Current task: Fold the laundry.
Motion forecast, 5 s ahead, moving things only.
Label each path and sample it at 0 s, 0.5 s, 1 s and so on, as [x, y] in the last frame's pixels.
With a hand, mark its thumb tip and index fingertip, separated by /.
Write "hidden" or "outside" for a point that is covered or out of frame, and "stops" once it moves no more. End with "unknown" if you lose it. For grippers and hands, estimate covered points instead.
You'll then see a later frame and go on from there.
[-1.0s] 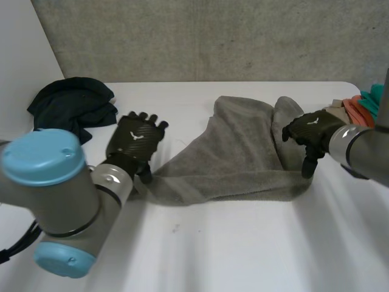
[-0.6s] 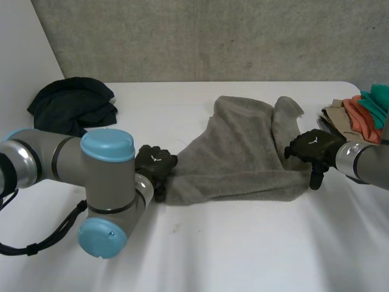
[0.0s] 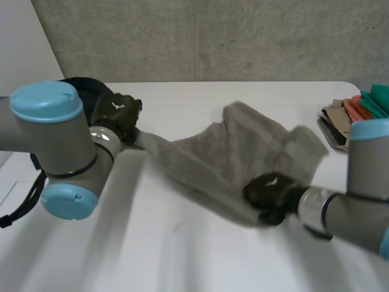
gray towel: [236, 163] [220, 165] [182, 149] [193, 149] [201, 154] [204, 158] [204, 130] [203, 42] [199, 139] stops
left black-gloved robot hand: [129, 142]/[137, 130] [119, 68]/[126, 54] [90, 40]/[112, 27] [111, 124]/[125, 108] [110, 145]/[128, 107] [107, 150]/[120, 105] [119, 190]/[129, 155] outside [113, 163]/[121, 148] [105, 170]/[114, 153] [98, 177]/[107, 158]
right black-gloved robot hand: [265, 220]/[249, 203] [272, 159]/[252, 111] [210, 161]/[201, 148] [255, 169]/[244, 153] [285, 169]/[269, 140] [293, 162]/[268, 130] [297, 171]/[274, 147] outside [290, 168]/[278, 152] [291, 165]/[281, 149] [293, 162]/[284, 145]

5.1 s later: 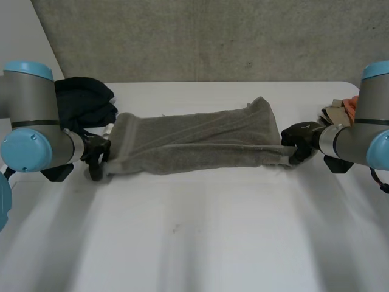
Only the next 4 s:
gray towel: [199, 141] [200, 155] [200, 159] [197, 151] [195, 142] [195, 140] stops
left black-gloved robot hand: [96, 178]/[106, 159] [79, 153]/[90, 139] [71, 142]/[84, 126] [79, 152]/[91, 125] [86, 162]/[99, 124] [89, 167]/[101, 133] [91, 170]/[102, 144] [93, 174]/[103, 155] [90, 161]/[98, 149]
right black-gloved robot hand: [293, 162]/[284, 145] [311, 157]/[297, 143] [319, 157]/[303, 144] [311, 165]/[297, 150] [304, 172]/[292, 156] [301, 177]/[290, 161] [300, 181]/[288, 165] [299, 185]/[287, 169] [303, 180]/[291, 164]

